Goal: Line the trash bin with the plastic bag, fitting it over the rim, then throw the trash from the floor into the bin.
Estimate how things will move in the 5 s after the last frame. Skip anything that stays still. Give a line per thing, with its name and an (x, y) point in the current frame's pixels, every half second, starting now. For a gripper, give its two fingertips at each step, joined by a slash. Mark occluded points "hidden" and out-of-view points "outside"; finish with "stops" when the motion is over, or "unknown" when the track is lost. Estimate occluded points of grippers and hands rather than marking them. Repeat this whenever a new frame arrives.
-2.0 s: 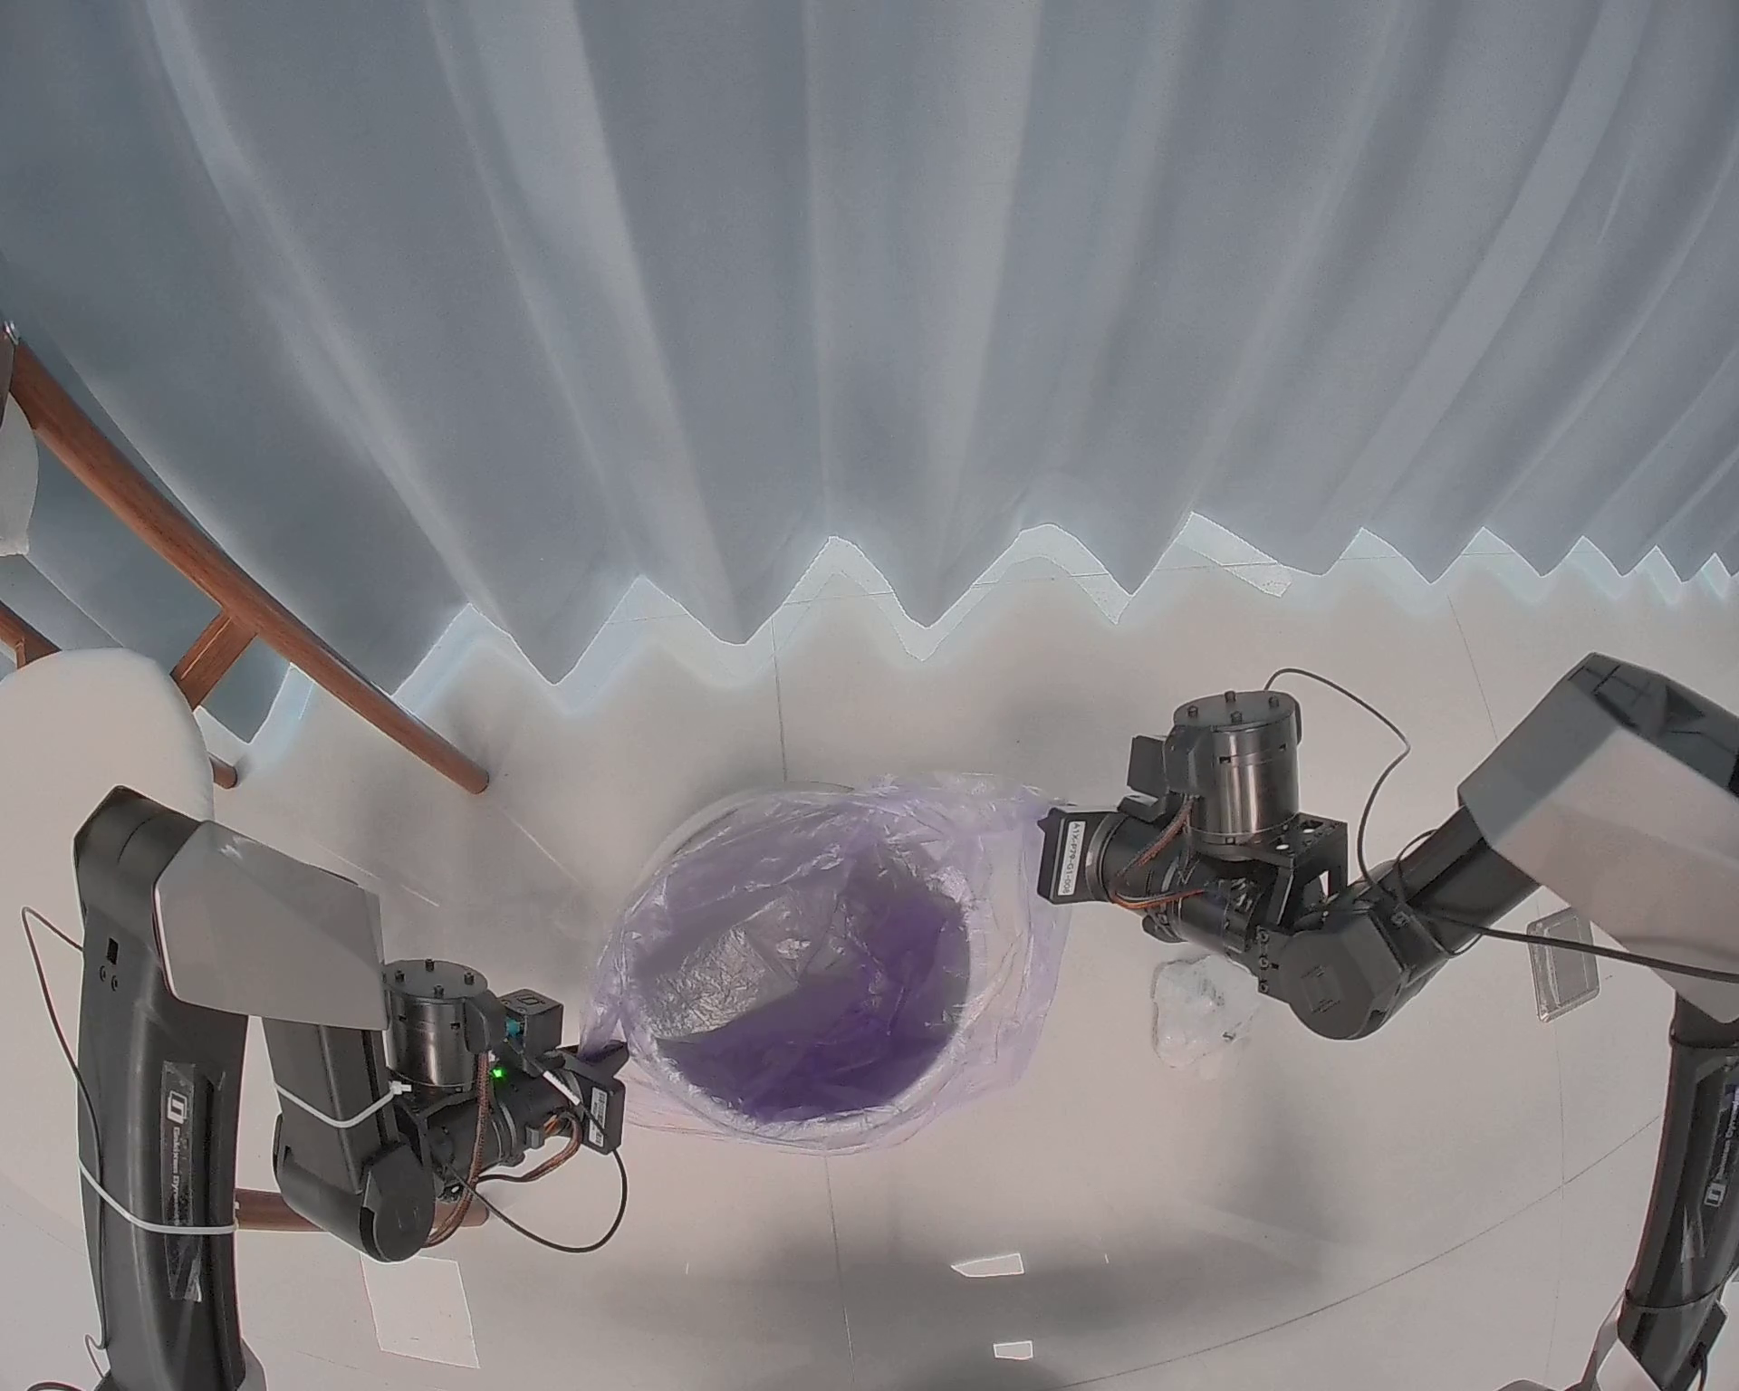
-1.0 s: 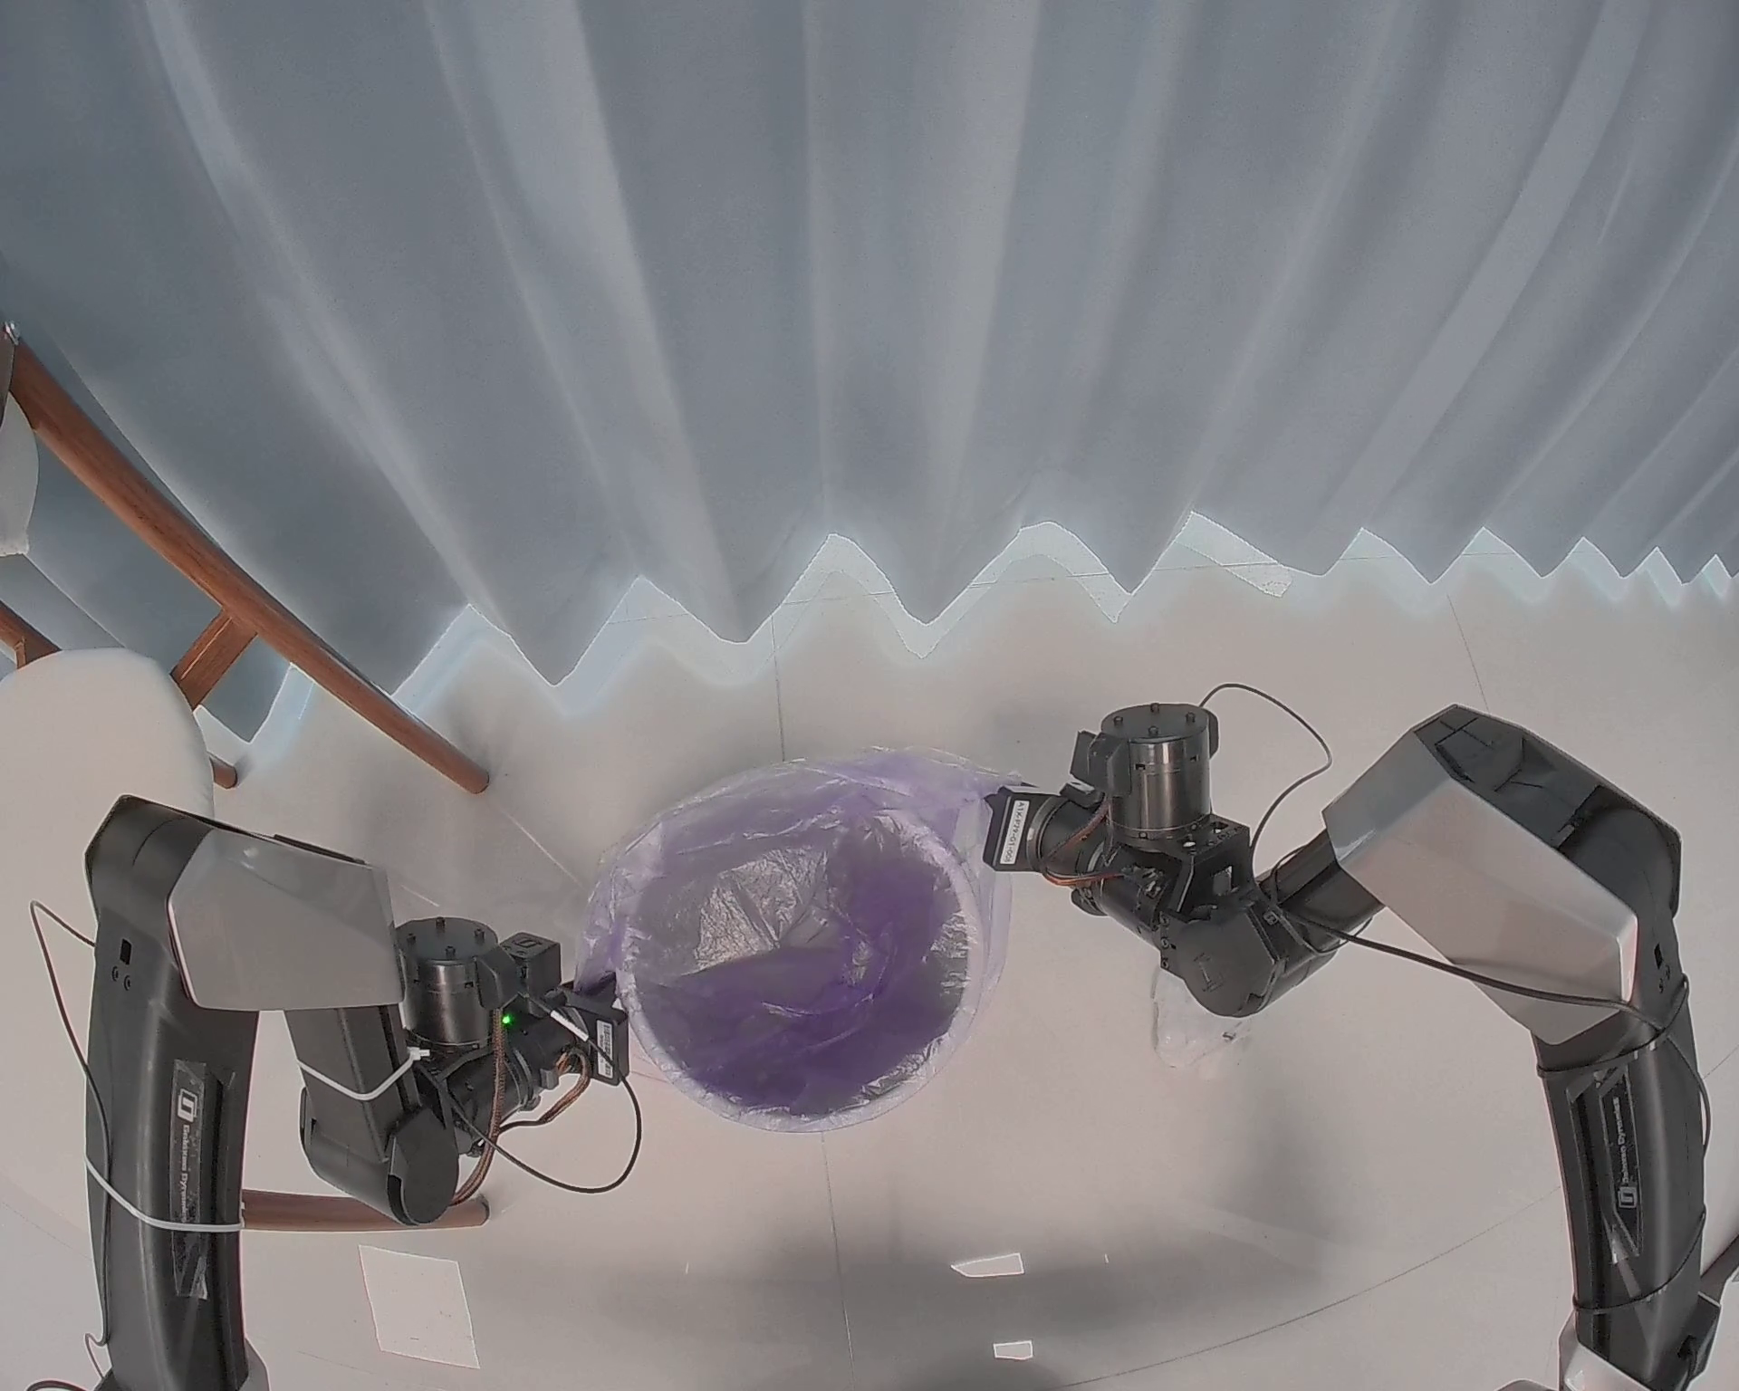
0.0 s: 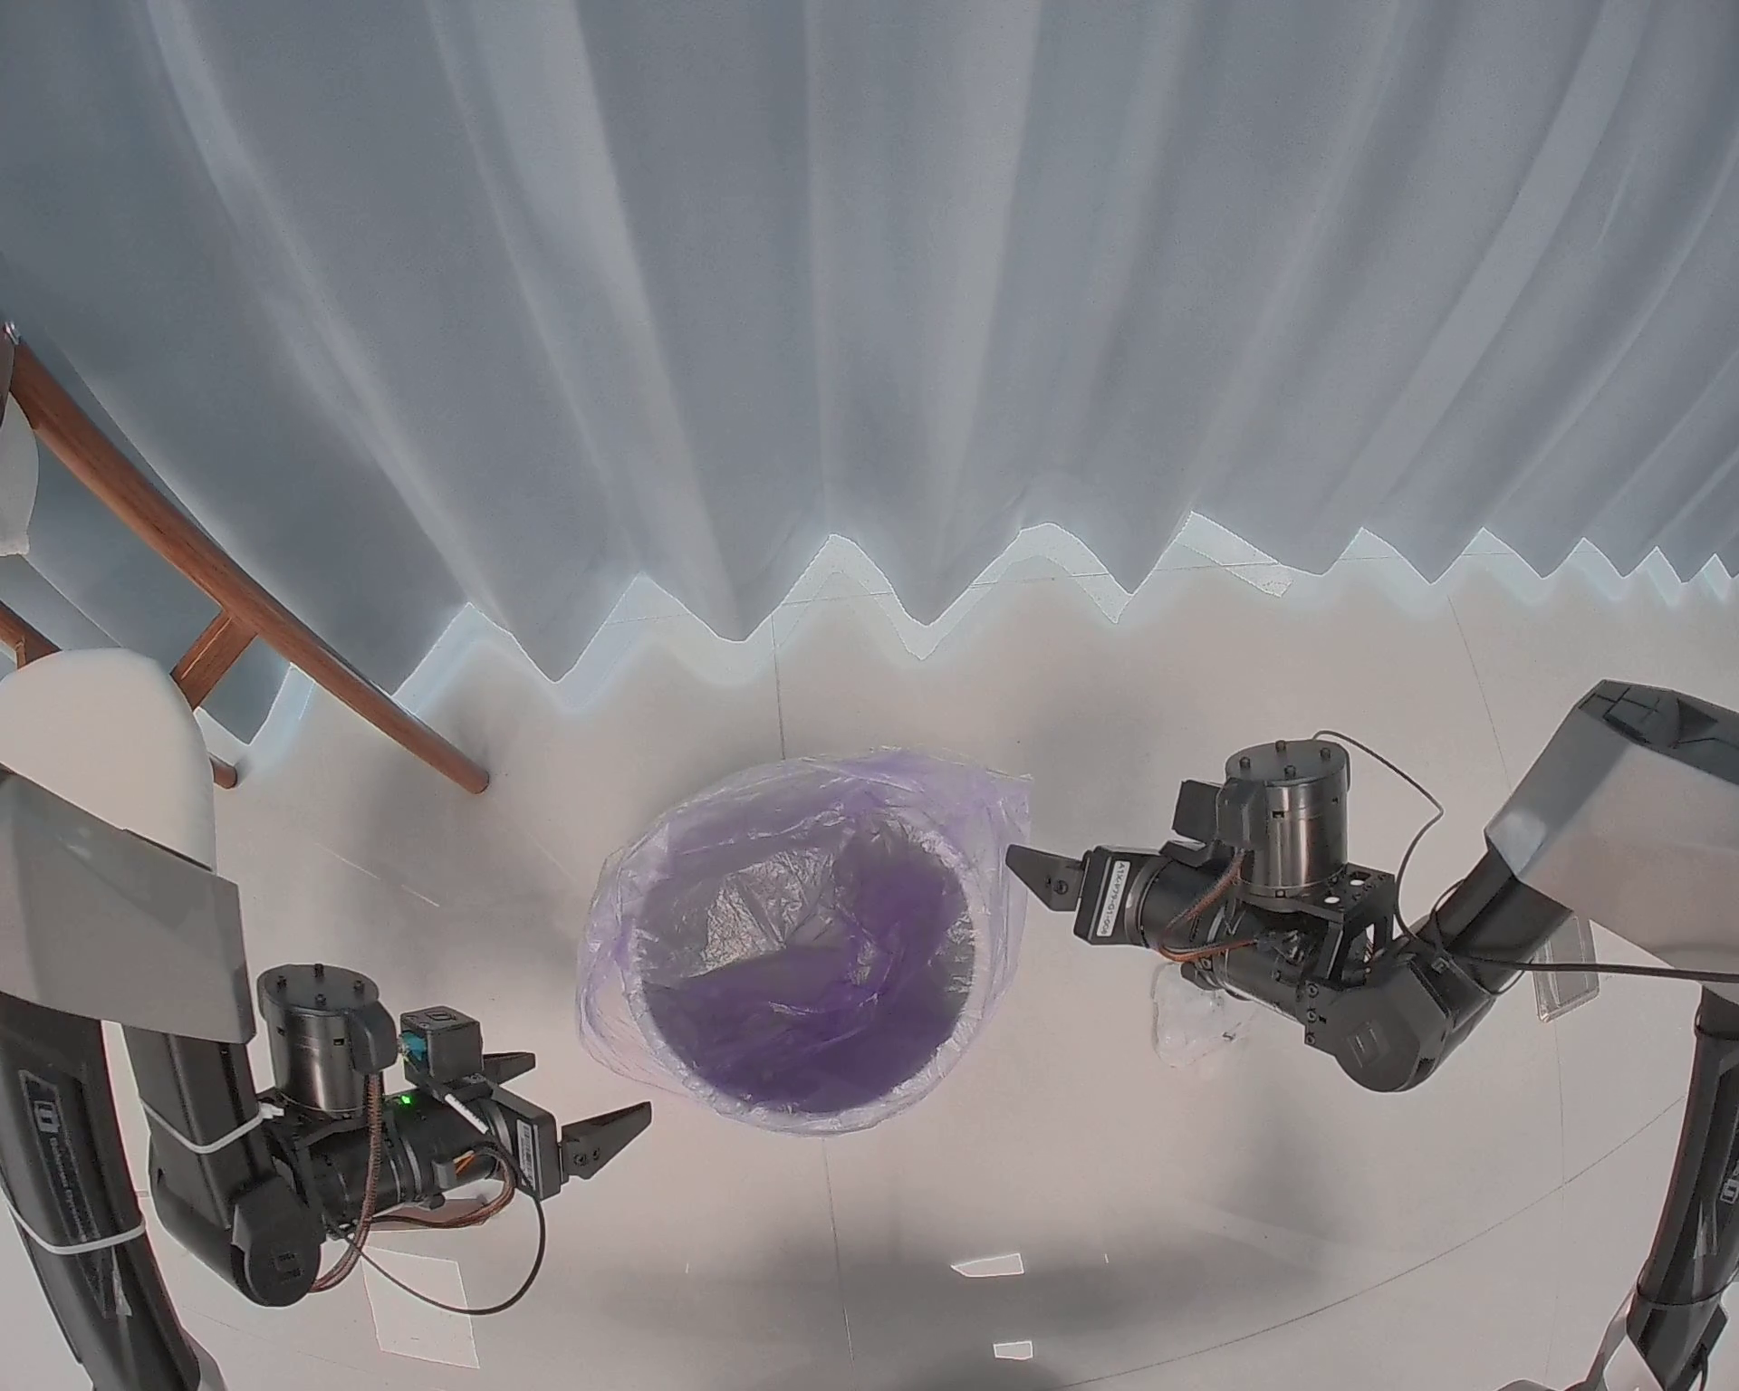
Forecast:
purple plastic bag: (807, 940) (807, 940) (807, 940) (807, 954) (807, 1011) (809, 1053) stops
round white trash bin: (807, 962) (807, 962) (807, 962) (807, 973) (807, 1029) (807, 1069) stops
robot's left gripper: (534, 1061)/(644, 1111) (579, 1012)/(679, 1069) (676, 728)/(787, 716) (753, 751)/(864, 805) (723, 746)/(845, 798) (701, 834)/(817, 911) (728, 867)/(823, 931) (739, 874)/(744, 877) (714, 833)/(719, 836) (690, 848)/(694, 850) (683, 869)/(688, 870)
robot's right gripper: (1012, 865)/(1126, 871) (995, 947)/(1115, 985) (1064, 971)/(1180, 1013) (1111, 991)/(1221, 1034) (1117, 994)/(1225, 1037) (1117, 1002)/(1224, 1047) (1121, 1014)/(1229, 1057) stops

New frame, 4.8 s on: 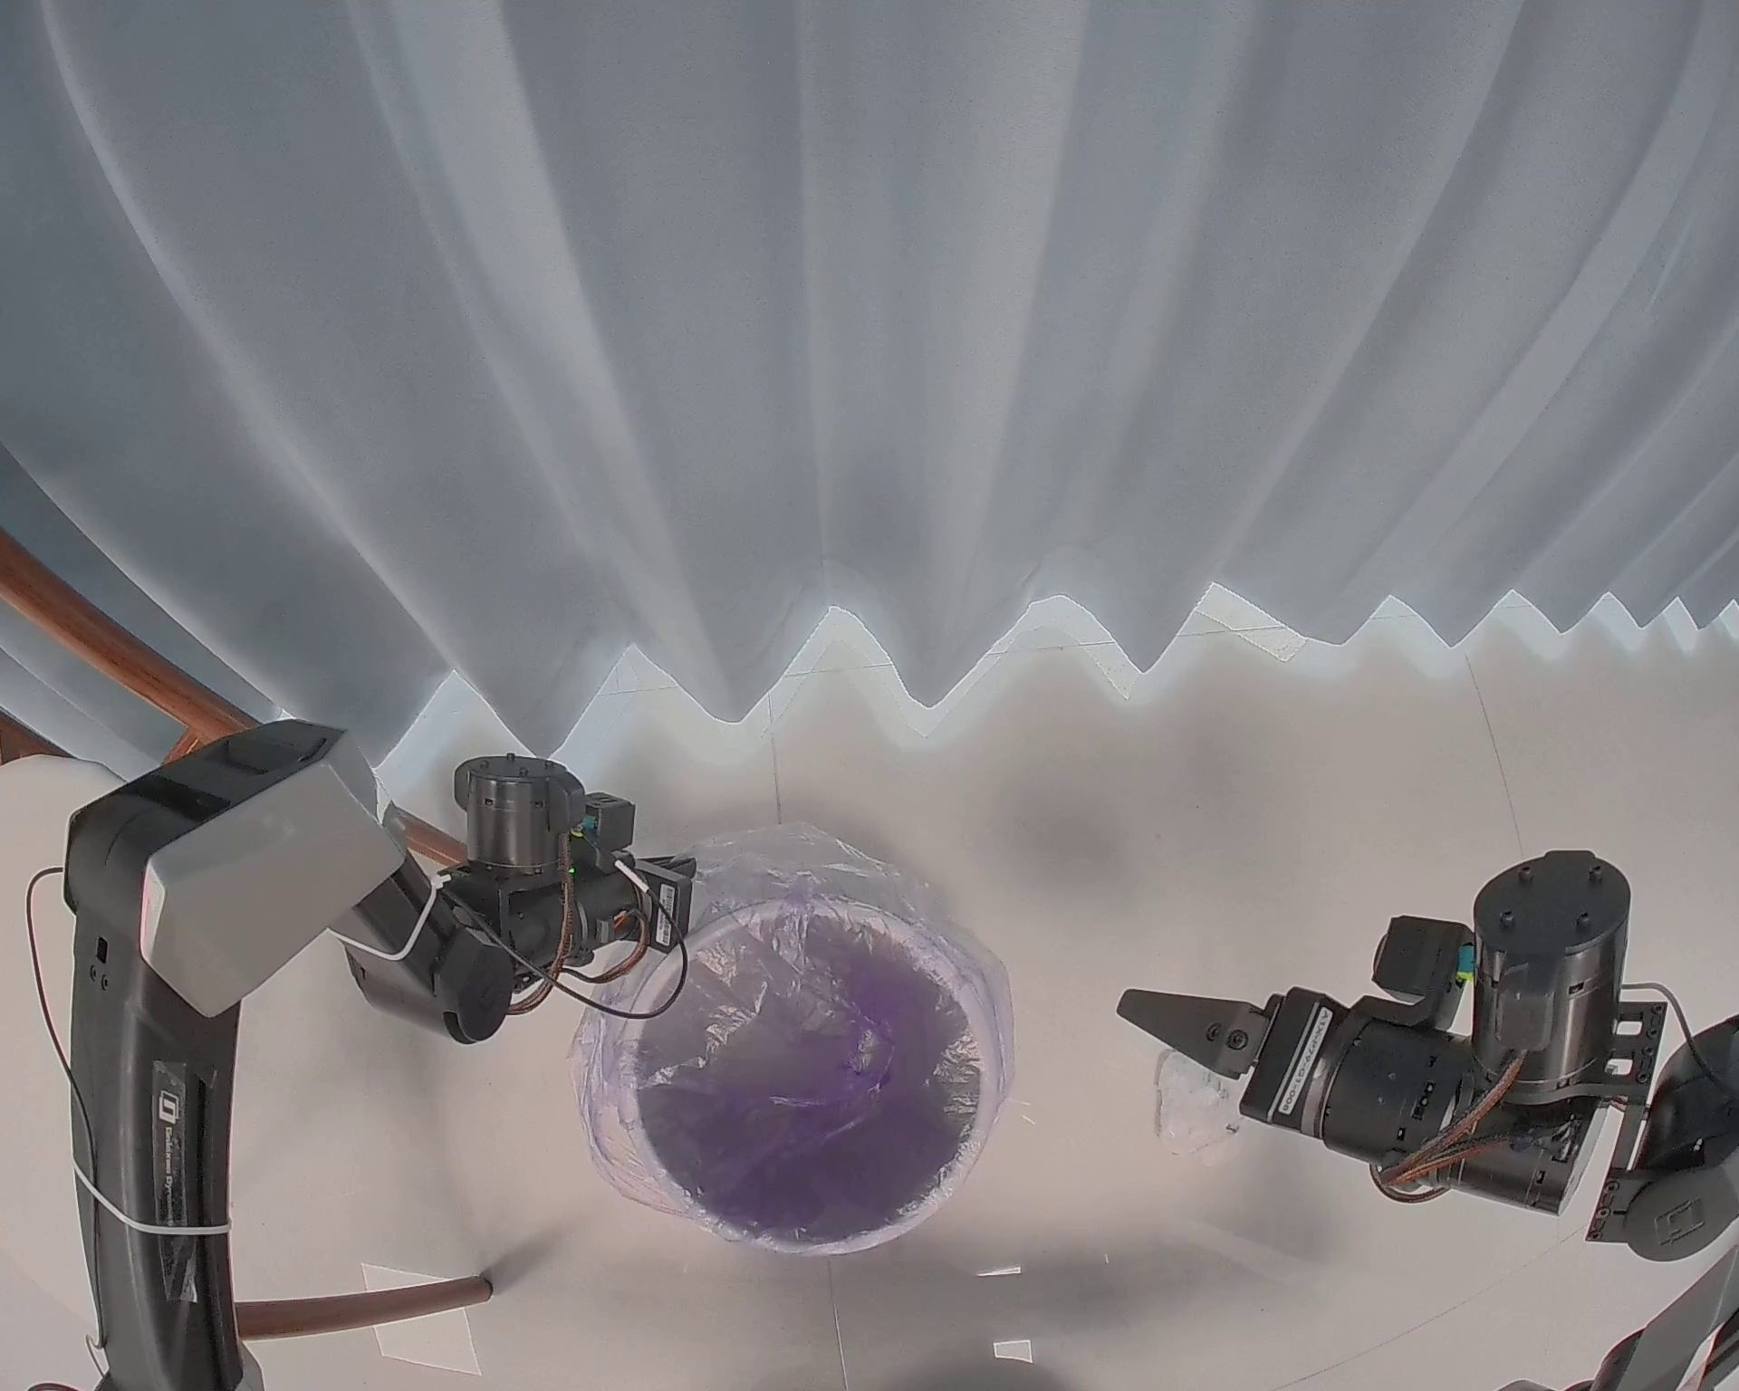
purple plastic bag: (796, 1046) (796, 1051) (796, 1051) (796, 1051) (796, 1051) (796, 956) (794, 891) (793, 870) stops
round white trash bin: (807, 1073) (807, 1073) (807, 1073) (807, 1073) (807, 1073) (807, 972) (807, 899) (807, 876) stops
robot's left gripper: (685, 864)/(690, 865) (677, 885)/(682, 886) (653, 856)/(705, 870) (590, 810)/(700, 823) (513, 962)/(634, 978) (497, 1018)/(621, 1033) (487, 983)/(610, 983) (500, 949)/(616, 939) (564, 925)/(586, 923) (578, 948)/(583, 947) (598, 981)/(604, 980)

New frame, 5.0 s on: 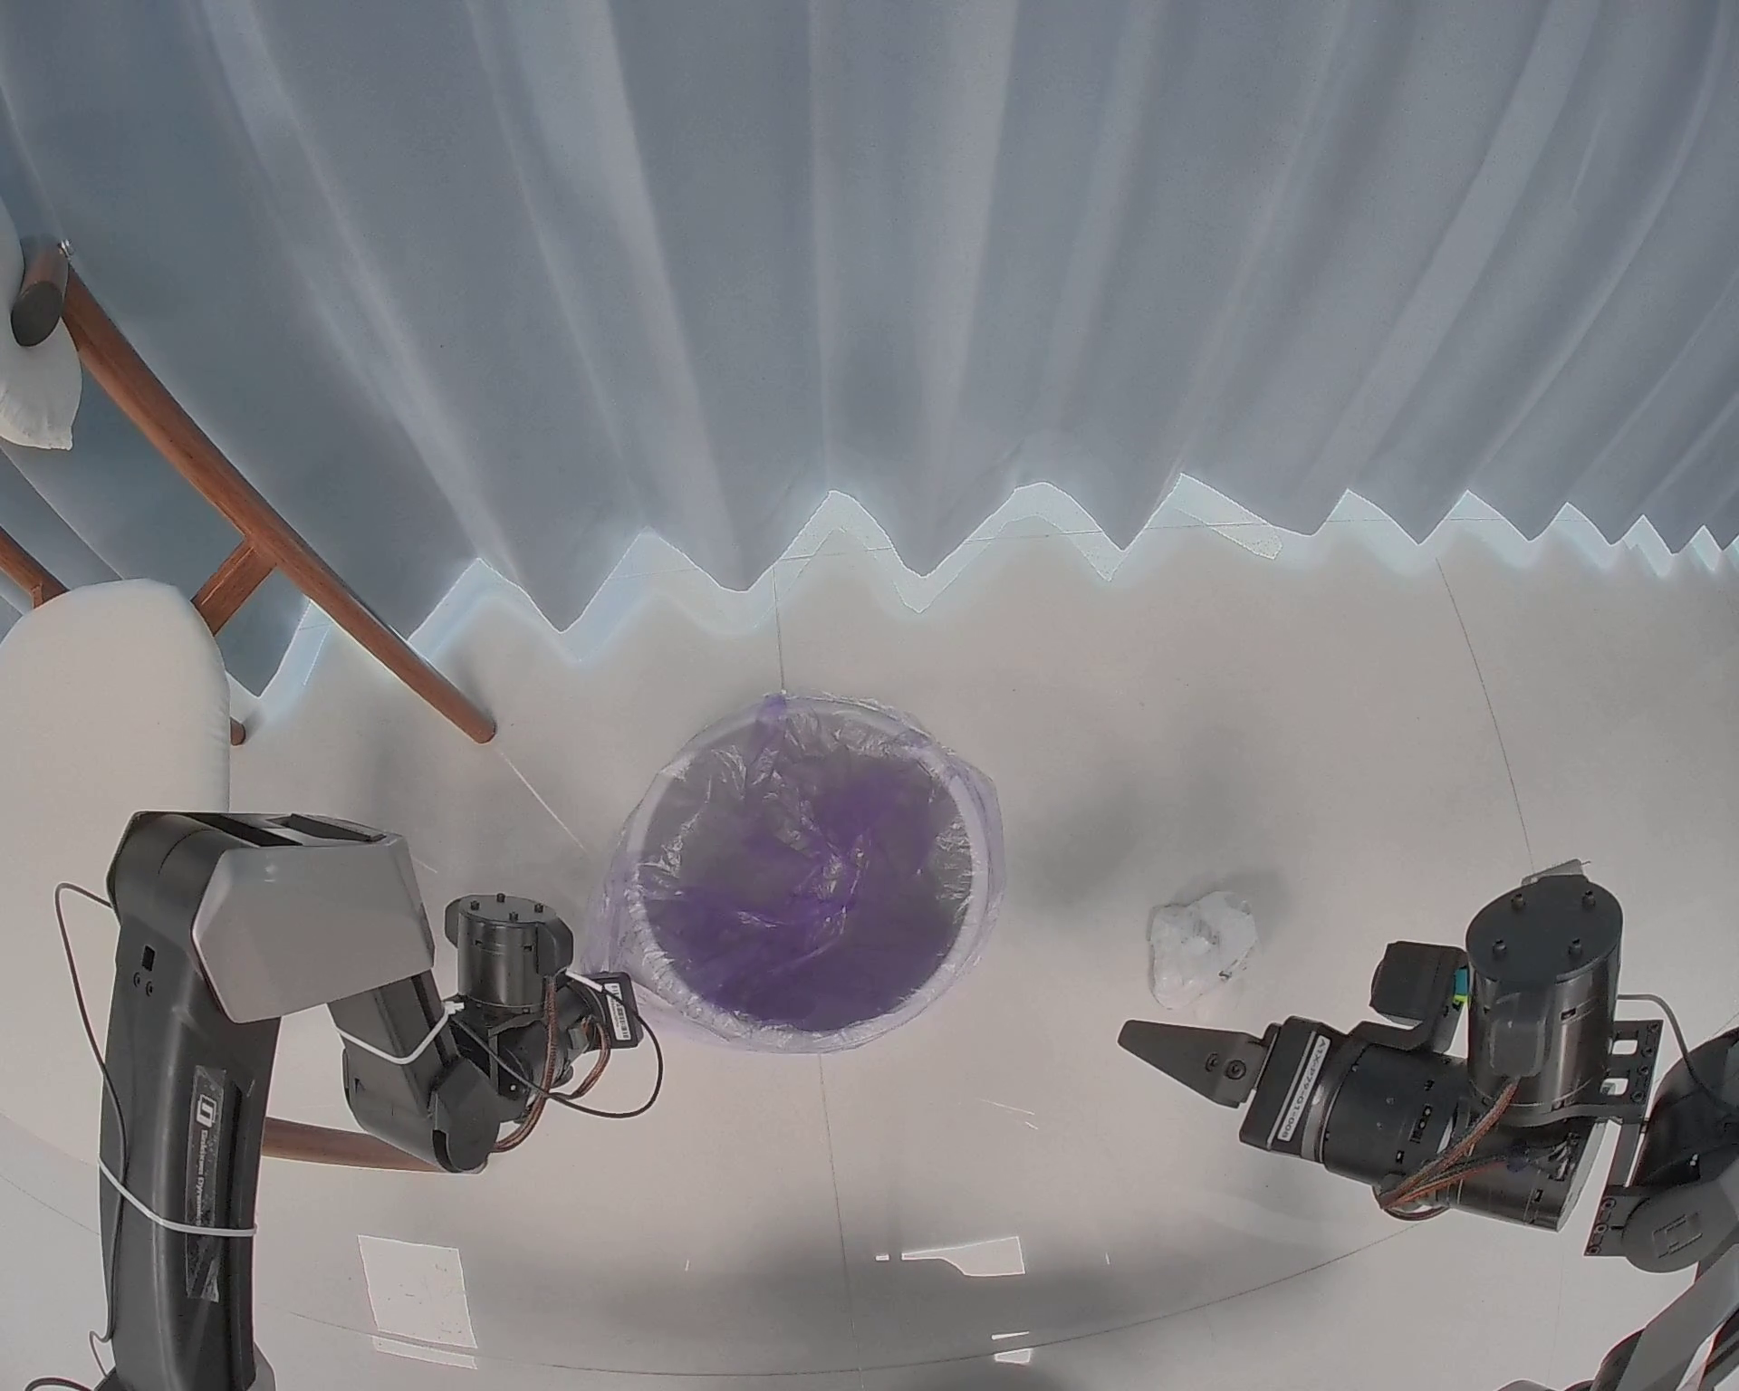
robot's left gripper: (598, 981)/(604, 980) (560, 959)/(654, 951) (501, 983)/(632, 985) (451, 830)/(594, 839) (342, 770)/(471, 772) (326, 765)/(454, 768) (326, 781)/(454, 786) (324, 783)/(453, 788) (318, 801)/(449, 814) (299, 823)/(427, 835) (280, 822)/(409, 840)
robot's right gripper: (1127, 1049)/(1235, 1084) (1135, 1045)/(1242, 1082) (1145, 978)/(1250, 1029) (1044, 978)/(1154, 1008) (1007, 921)/(1111, 954) (996, 884)/(1097, 921) (982, 876)/(1083, 913) (966, 873)/(1068, 903) (972, 848)/(1073, 875) (978, 864)/(1076, 888) (1006, 909)/(1105, 932)

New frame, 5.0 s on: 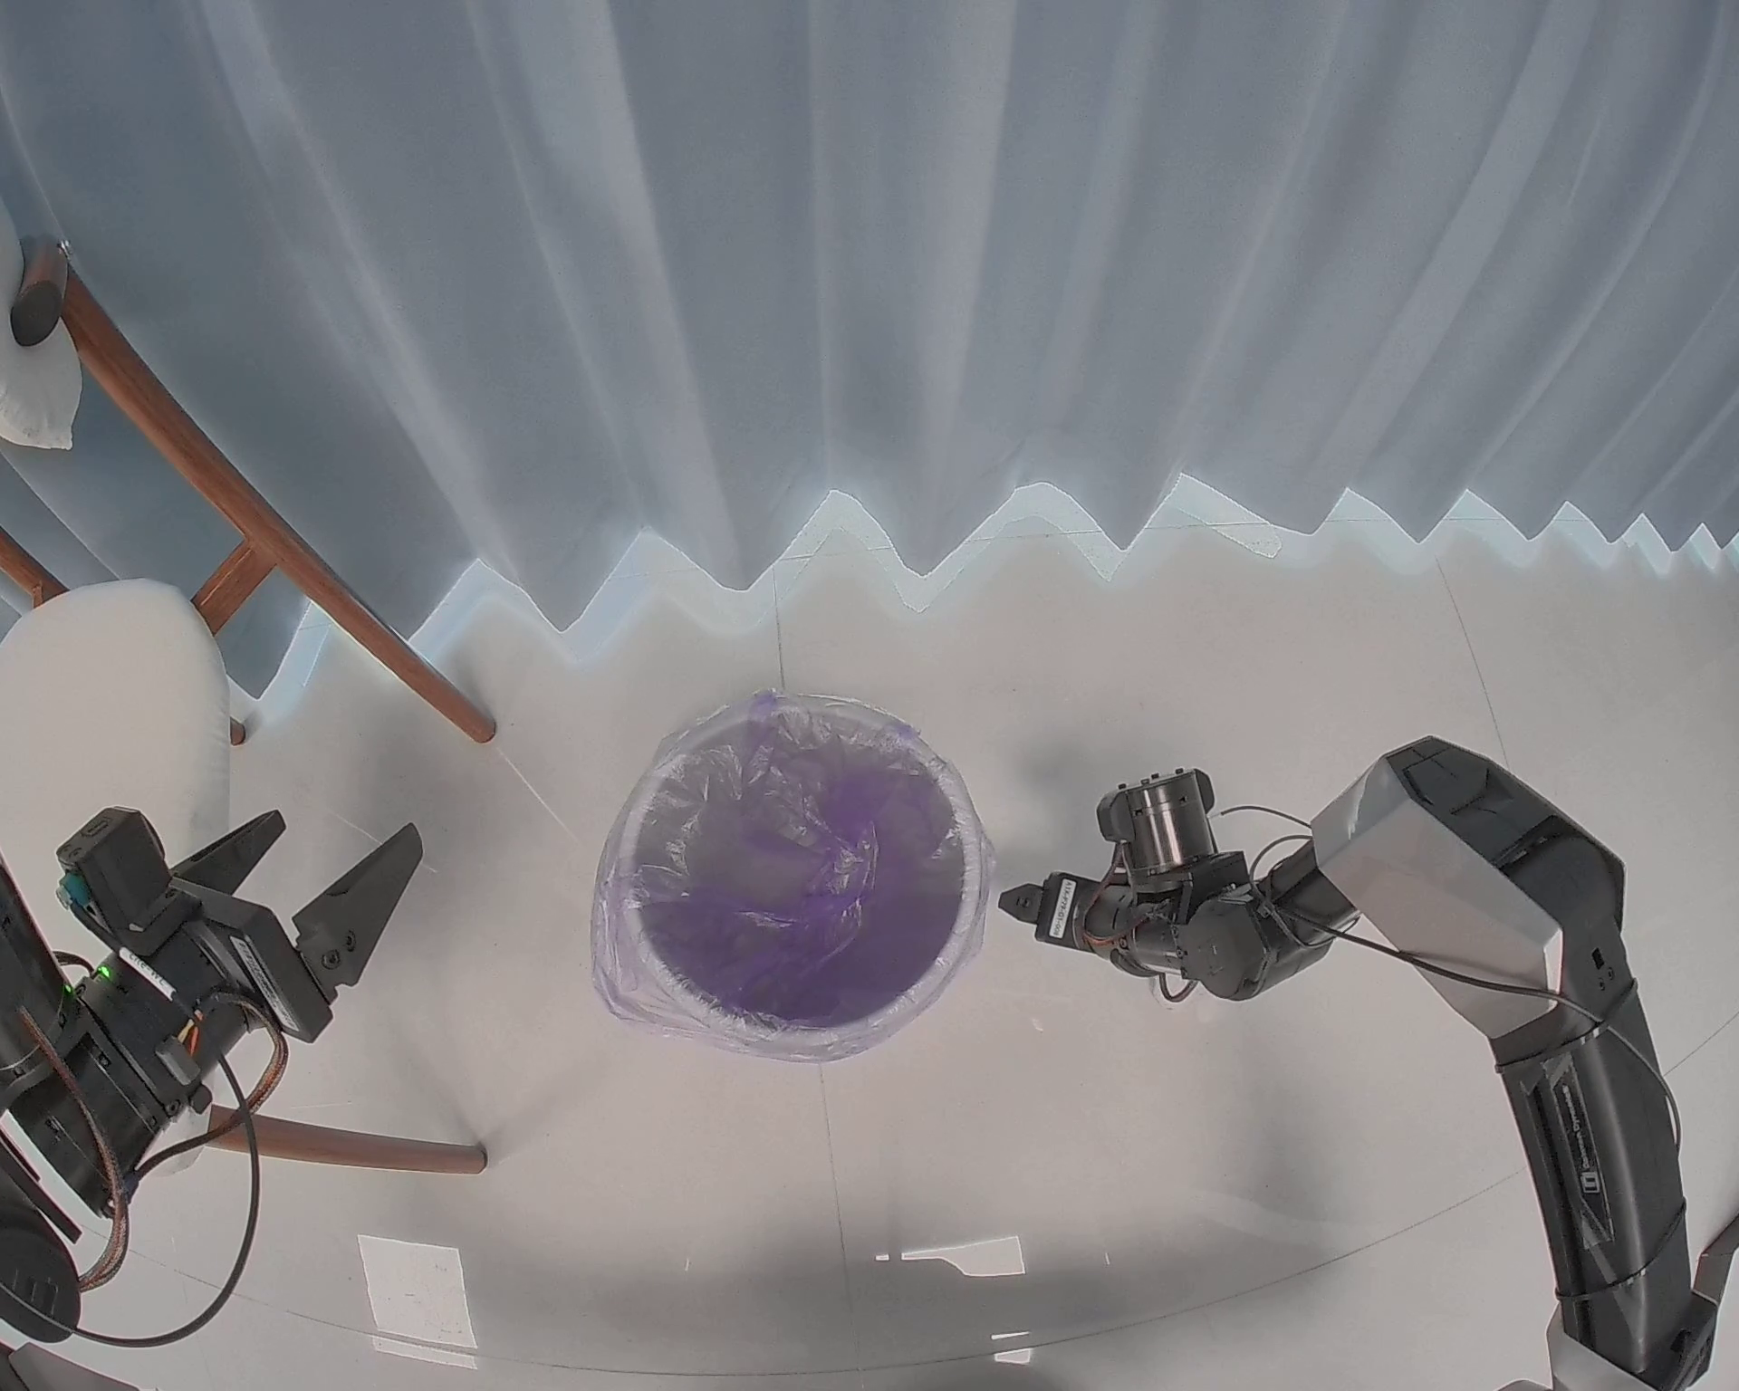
robot's left gripper: (280, 822)/(409, 840) (255, 819)/(385, 838) (217, 791)/(342, 799) (200, 809)/(323, 817) (194, 816)/(316, 823) (190, 823)/(312, 829) (185, 842)/(305, 847) (169, 847)/(288, 850) (170, 868)/(289, 875) (172, 863)/(293, 872) (165, 843)/(285, 851)
robot's right gripper: (1006, 909)/(1105, 932) (1064, 999)/(1170, 1019) (1059, 1013)/(1165, 1024) (996, 945)/(1104, 965) (964, 935)/(1069, 956) (950, 955)/(1056, 974) (944, 964)/(1051, 982) (964, 985)/(1074, 1002) (1006, 962)/(1109, 991) (1034, 938)/(1142, 984) (942, 884)/(1047, 996)

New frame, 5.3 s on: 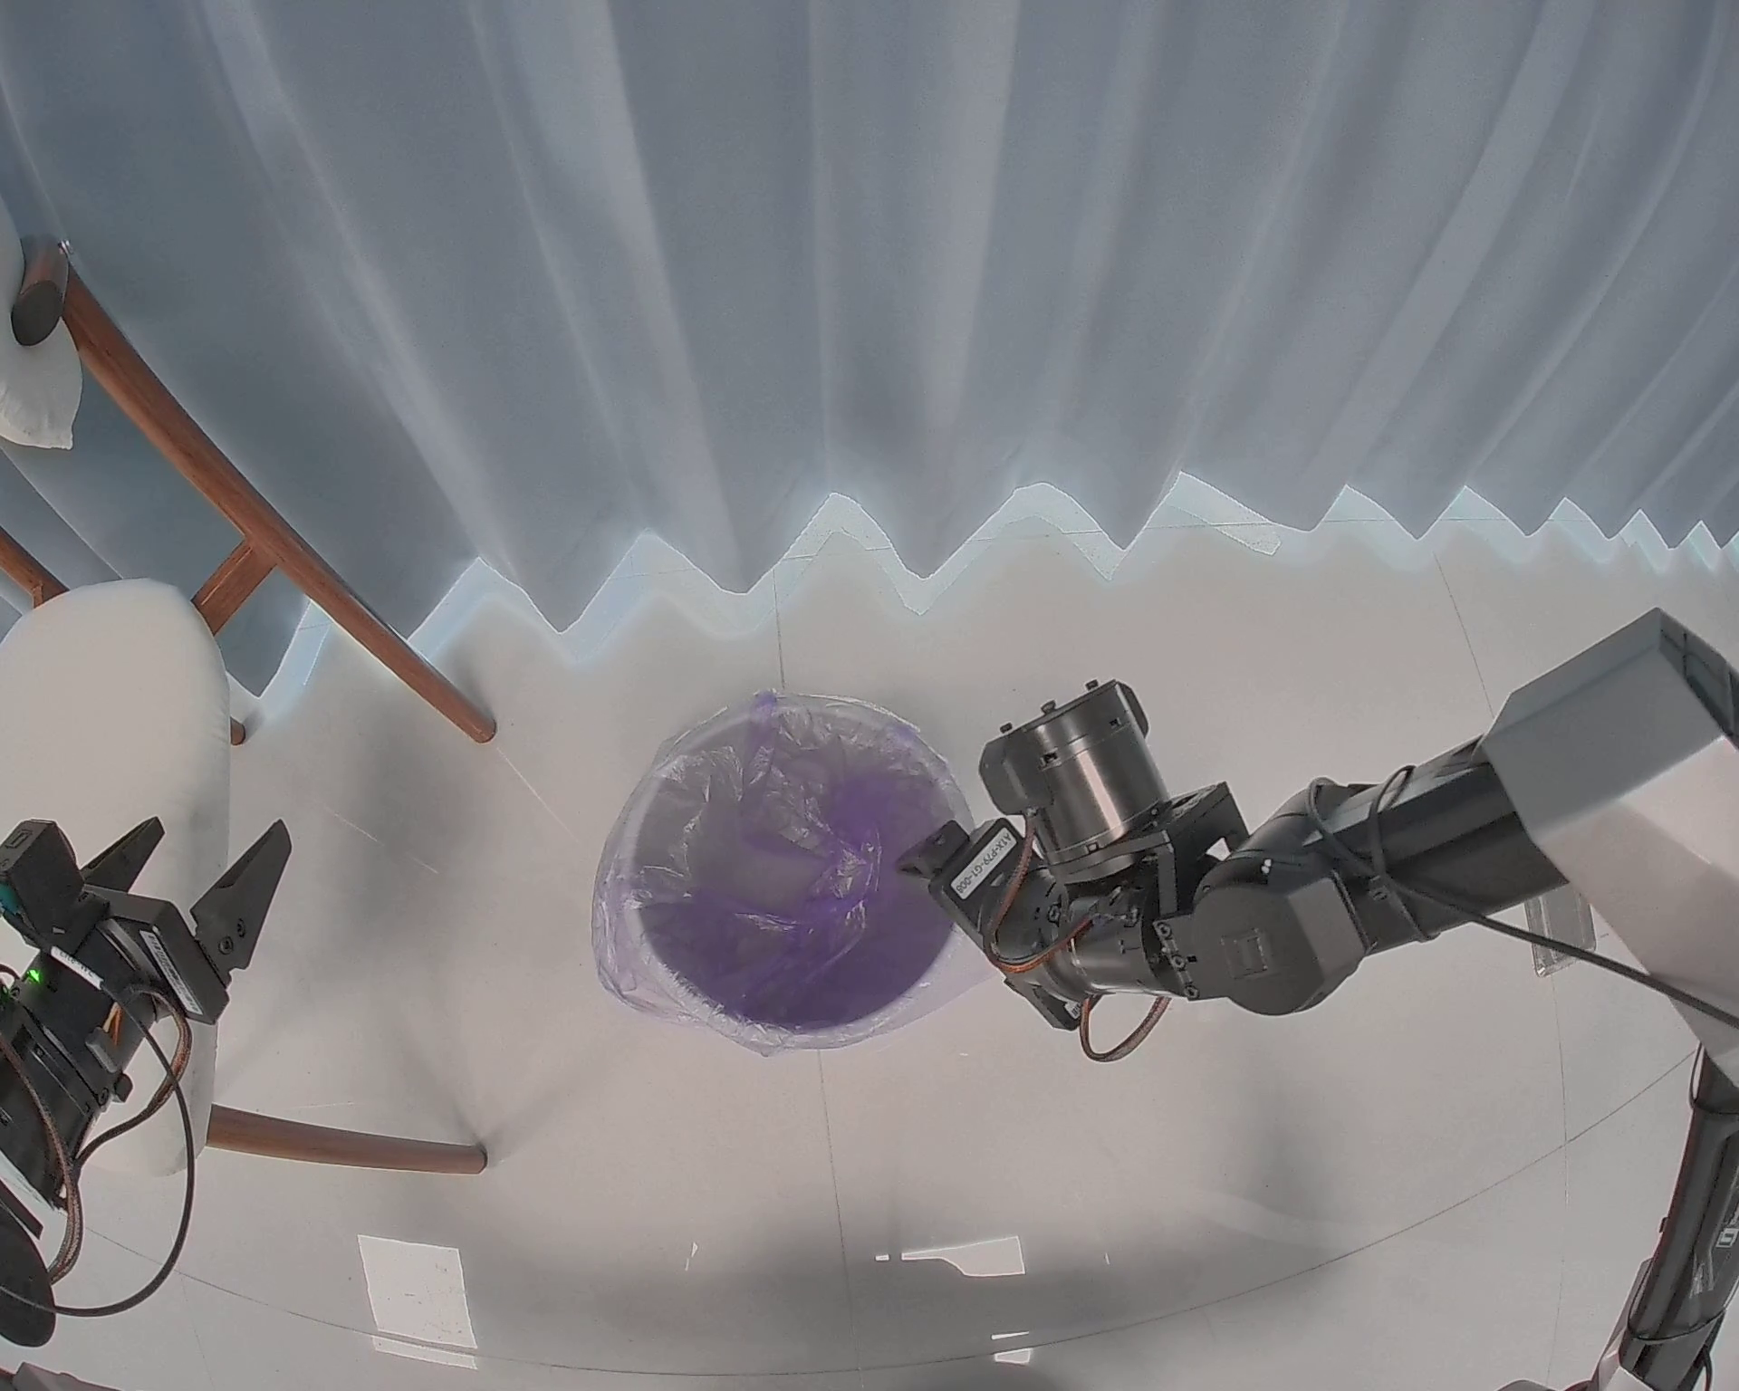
purple plastic bag: (793, 875) (793, 875) (793, 875) (737, 890) (734, 909) (788, 969) (880, 1042) (891, 1052) (880, 1045) (869, 1039) (867, 1038)
round white trash bin: (799, 872) (799, 872) (799, 872) (755, 890) (749, 905) (800, 962) (904, 1034) (911, 1044) (891, 1039) (871, 1033) (867, 1032)
robot's right gripper: (904, 879)/(1008, 989) (820, 929)/(925, 1027) (809, 953)/(911, 1044) (860, 1001)/(873, 1012) (871, 1001)/(886, 1011) (944, 973)/(961, 974) (1006, 973)/(1018, 964) (1020, 914)/(1030, 902) (974, 905)/(982, 893) (894, 910)/(907, 885) (847, 900)/(906, 790)

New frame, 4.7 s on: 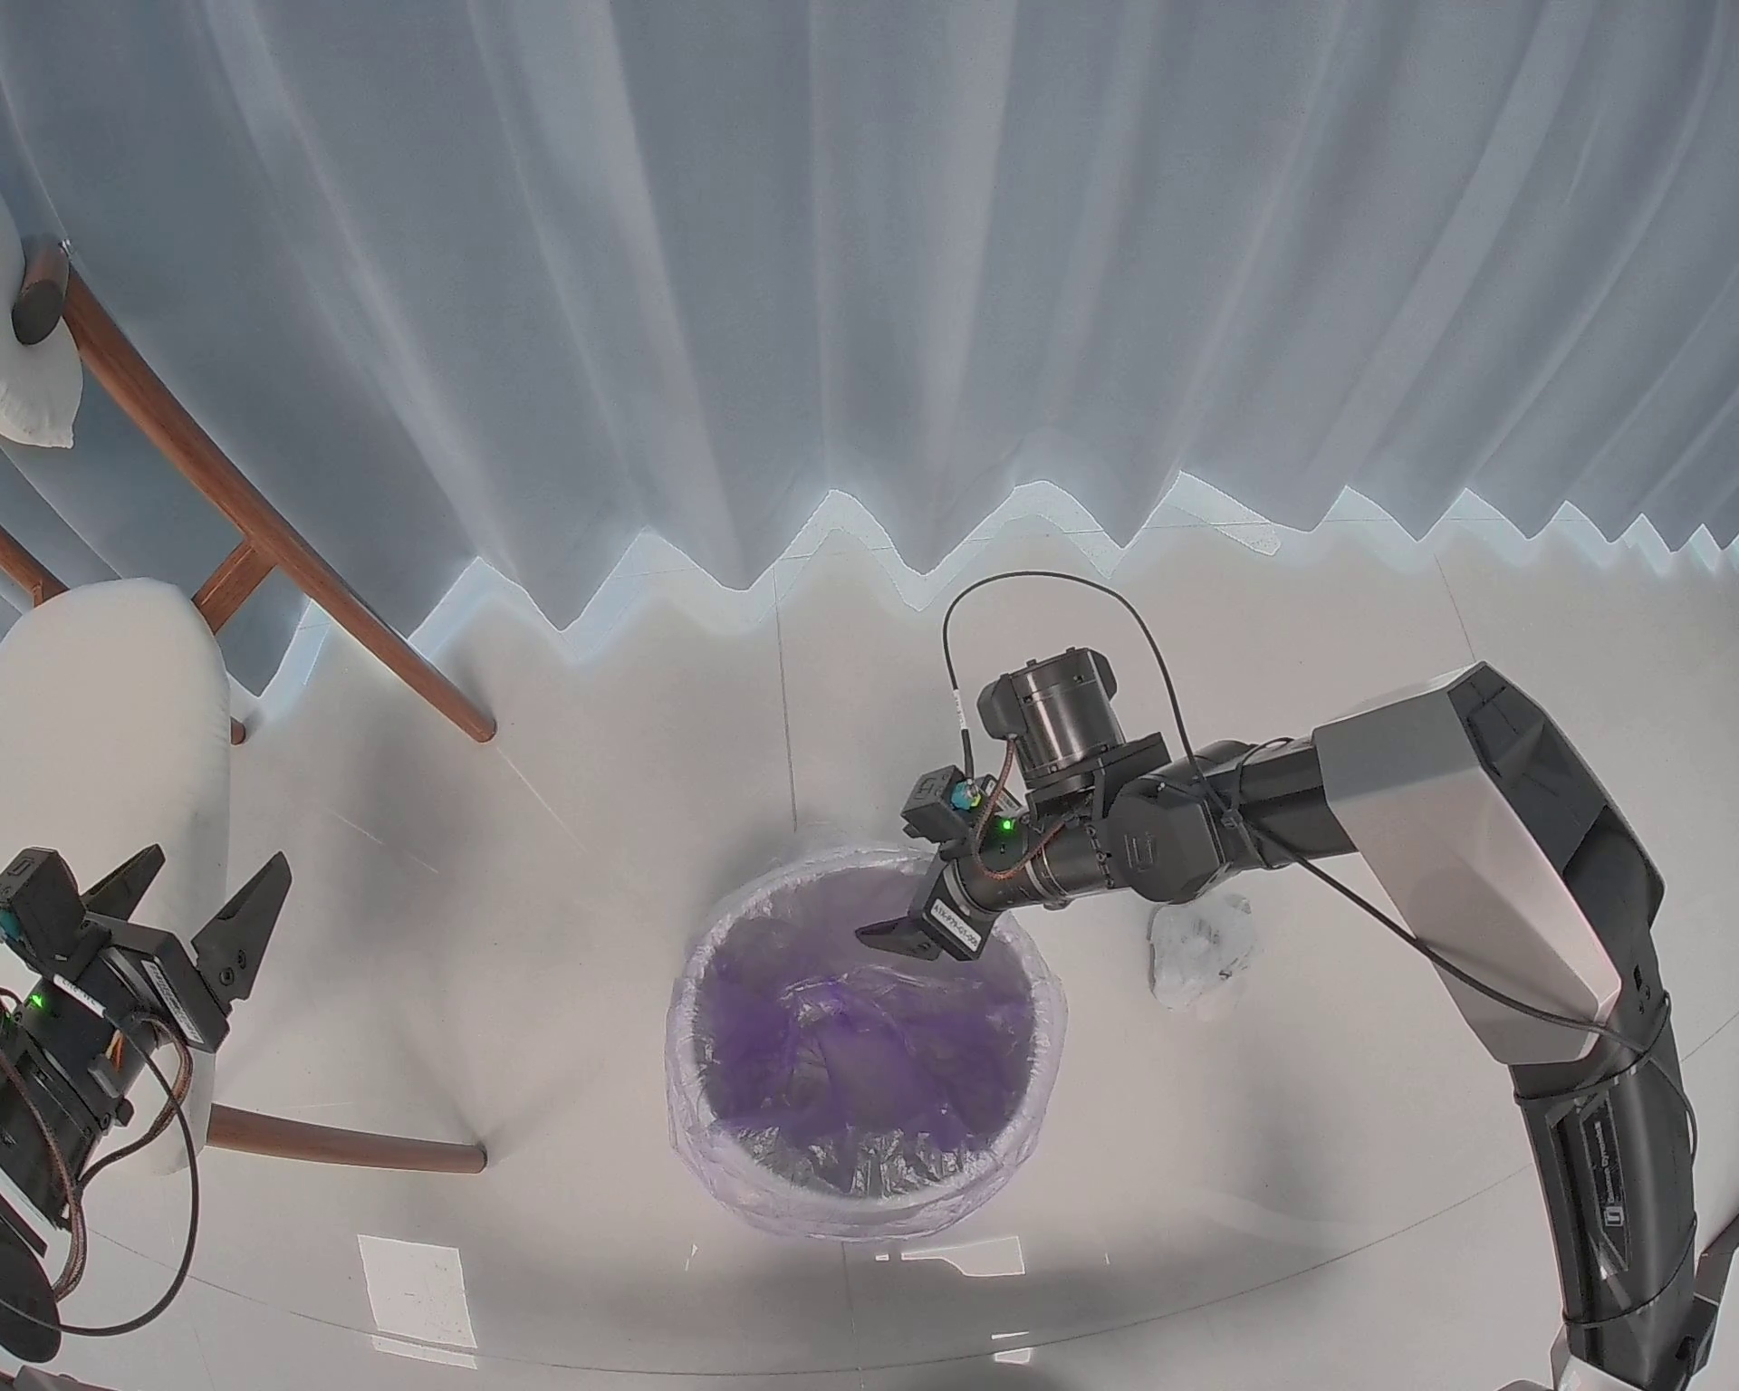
purple plastic bag: (867, 1038) (867, 1038) (867, 1038) (867, 1038) (867, 1038) (859, 1047) (860, 1052) (897, 1041) (918, 1036) stops
round white trash bin: (867, 1032) (867, 1032) (867, 1032) (867, 1032) (867, 1032) (856, 1037) (856, 1038) (897, 1026) (920, 1021) stops
robot's left gripper: (159, 854)/(278, 865) (158, 850)/(277, 861) (157, 855)/(277, 868) (160, 859)/(280, 873) (160, 862)/(279, 876) (157, 861)/(276, 873) (157, 859)/(277, 872) (159, 861)/(278, 875) (161, 864)/(280, 878) (193, 877)/(310, 893) (381, 1038)/(502, 1075)
robot's right gripper: (866, 938)/(913, 840) (844, 869)/(921, 777) (945, 938)/(1075, 919) (933, 1083)/(1077, 1128) (906, 1107)/(1040, 1158) (975, 1134)/(995, 1141) (1003, 1055)/(1023, 1052) (1034, 947)/(1049, 937) (1022, 937)/(1045, 924) (970, 893)/(1090, 855) (1082, 943)/(1210, 927)

